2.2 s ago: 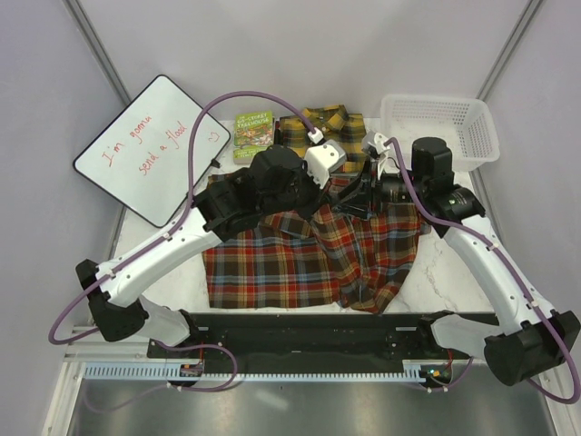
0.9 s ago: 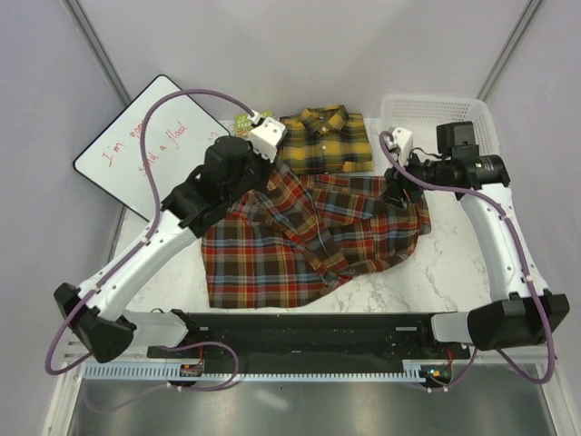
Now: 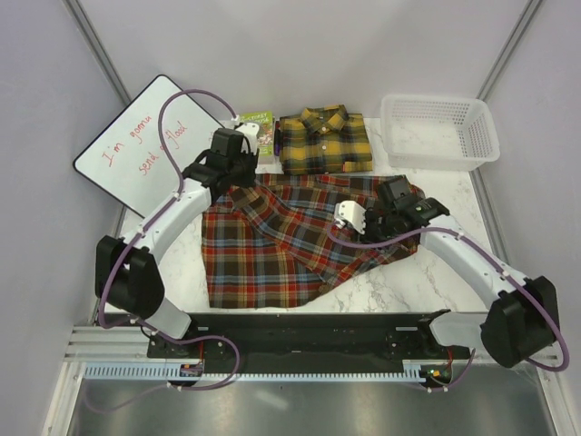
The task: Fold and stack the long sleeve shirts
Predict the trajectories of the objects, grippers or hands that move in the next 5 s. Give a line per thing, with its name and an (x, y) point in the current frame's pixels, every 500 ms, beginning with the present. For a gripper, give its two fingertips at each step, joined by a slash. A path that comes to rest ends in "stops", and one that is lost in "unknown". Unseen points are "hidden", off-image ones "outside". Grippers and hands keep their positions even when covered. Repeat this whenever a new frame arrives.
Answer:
red plaid long sleeve shirt: (302, 236) (302, 236) (313, 242) (313, 241) (313, 241) (313, 241) (313, 241) (313, 240) (312, 239) (312, 238) (313, 233)
robot's left gripper: (254, 175)/(254, 175) (325, 238)/(325, 238) (362, 296)/(362, 296) (346, 214)/(346, 214) (349, 213)/(349, 213) (352, 220)/(352, 220) (340, 204)/(343, 228) (230, 292)/(229, 310) (219, 304)/(216, 314) (218, 309)/(218, 309) (225, 288)/(225, 288)
robot's right gripper: (363, 251)/(365, 238) (370, 192)/(377, 180) (375, 224)/(381, 211) (388, 218)/(400, 193) (377, 230)/(384, 202) (355, 237)/(357, 212) (353, 230)/(353, 230) (367, 233)/(367, 233) (372, 214)/(372, 214) (373, 209)/(373, 209) (380, 189)/(380, 189)

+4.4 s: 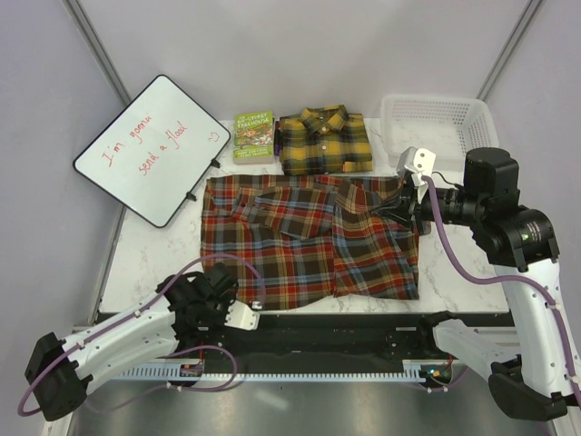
red plaid long sleeve shirt: (311, 239) (313, 234) (313, 230) (314, 228) (321, 220) (324, 212) (325, 207) (325, 205) (325, 205) (325, 207) (317, 216)
robot's left gripper: (217, 309)/(217, 310) (225, 290)/(225, 290) (220, 283)/(220, 283) (215, 287)/(215, 287) (221, 236)/(221, 236) (223, 217)/(223, 217) (221, 213)/(221, 213) (220, 212)/(220, 212) (222, 215)/(222, 215) (219, 219)/(220, 230) (219, 181)/(232, 201)
robot's right gripper: (373, 210)/(373, 210) (379, 191)/(379, 191) (388, 193)/(388, 193) (400, 193)/(400, 193) (382, 154)/(382, 154) (376, 126)/(376, 126) (367, 112)/(367, 112) (365, 103)/(365, 103) (363, 104)/(363, 104) (358, 113)/(358, 113) (330, 160)/(330, 160)

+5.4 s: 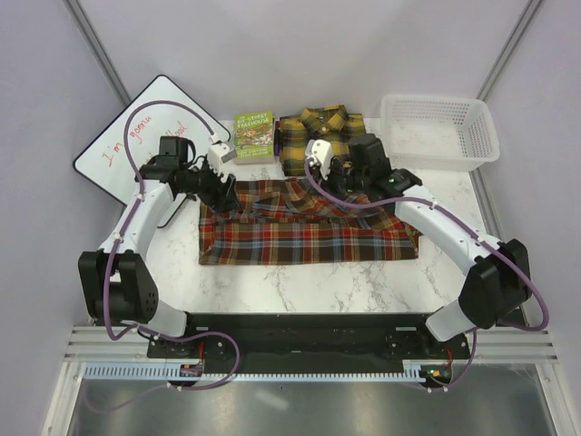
robot's left gripper: (227, 191)/(242, 206) (230, 206)/(244, 220) (229, 216)/(244, 229) (240, 231)/(251, 237) (247, 241)/(259, 245) (253, 246)/(264, 249) stops
robot's right gripper: (311, 191)/(311, 191) (293, 210)/(293, 210) (282, 245)/(290, 221) (304, 201)/(307, 190) (311, 209)/(311, 200) (315, 210)/(315, 201) (314, 209)/(312, 200) (306, 220)/(303, 212) (308, 224)/(305, 218) (305, 223)/(301, 213) (305, 222)/(304, 220)

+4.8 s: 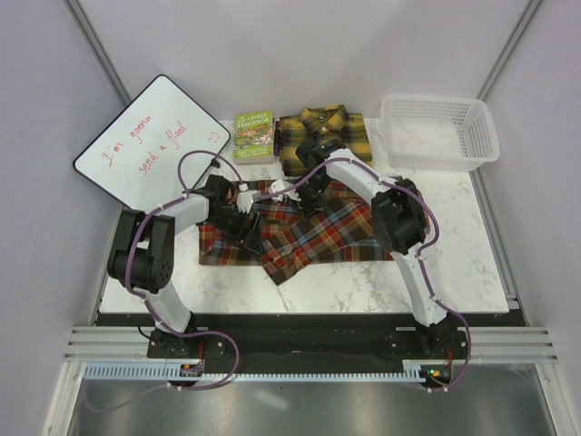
red plaid long sleeve shirt: (310, 223) (310, 223) (310, 223) (311, 222) (311, 222) (311, 222) (317, 224) (322, 228) (325, 232) (339, 236) (360, 243)
robot's left gripper: (251, 249)/(264, 252) (253, 250)/(263, 252) (260, 249)/(260, 249) (259, 229)/(259, 229) (248, 219)/(248, 219) (235, 220)/(244, 224) (232, 245)/(239, 252) (256, 268)/(260, 278) (243, 266)/(248, 276) (234, 265)/(240, 273) (268, 291)/(271, 299)
robot's right gripper: (305, 222)/(302, 216) (305, 221)/(305, 221) (305, 219)/(305, 219) (307, 207)/(307, 207) (300, 199)/(299, 195) (317, 206)/(323, 192) (362, 231)/(373, 223) (385, 228)/(395, 219) (383, 192)/(387, 189) (396, 212)/(399, 210) (424, 214)/(431, 211)

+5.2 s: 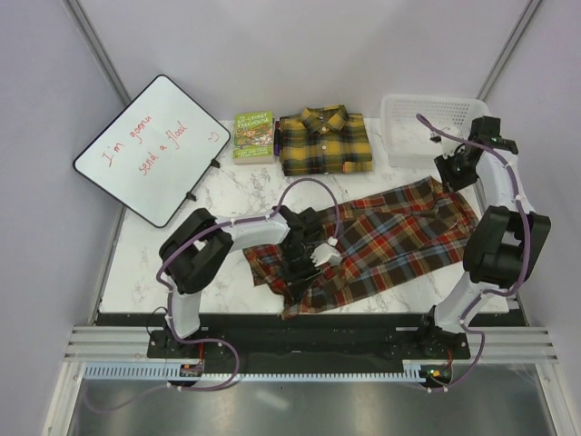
robot's left gripper: (294, 294)/(298, 302) (284, 260)/(287, 269) (264, 257)/(268, 266) (284, 282)/(284, 293) (273, 286)/(272, 299) (272, 214)/(275, 244) (264, 217)/(258, 249) (271, 240)/(257, 265) (271, 252)/(257, 273) (266, 263)/(266, 264) (260, 252)/(260, 252)
robot's right gripper: (442, 192)/(450, 188) (420, 245)/(427, 242) (429, 234)/(436, 232) (430, 231)/(437, 228) (428, 226)/(436, 223) (415, 178)/(442, 161) (335, 279)/(338, 247) (335, 324)/(322, 293) (330, 324)/(321, 306) (318, 314)/(317, 313) (305, 308)/(305, 308)

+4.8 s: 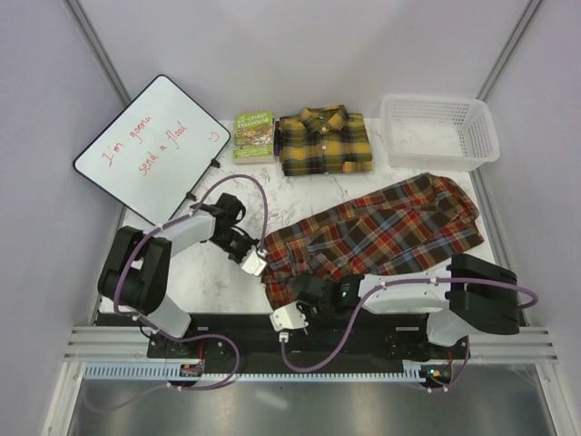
red plaid long sleeve shirt: (372, 240) (371, 237) (386, 234) (397, 232) (378, 240) (344, 251) (334, 252) (336, 247) stops
robot's left gripper: (263, 262)/(263, 262) (269, 237)/(269, 237) (321, 206)/(321, 206) (369, 220)/(369, 220) (337, 242)/(337, 242) (297, 290)/(297, 290) (297, 271)/(297, 272) (297, 250)/(297, 258) (285, 248)/(285, 274) (295, 242)/(293, 271) (293, 247)/(293, 270)
robot's right gripper: (312, 313)/(312, 313) (301, 295)/(301, 295) (343, 264)/(343, 264) (379, 278)/(379, 278) (383, 286)/(383, 284) (372, 301)/(371, 299) (375, 273)/(374, 269) (386, 270)/(385, 250) (384, 264)/(386, 247) (383, 270)/(385, 253) (390, 274)/(392, 250)

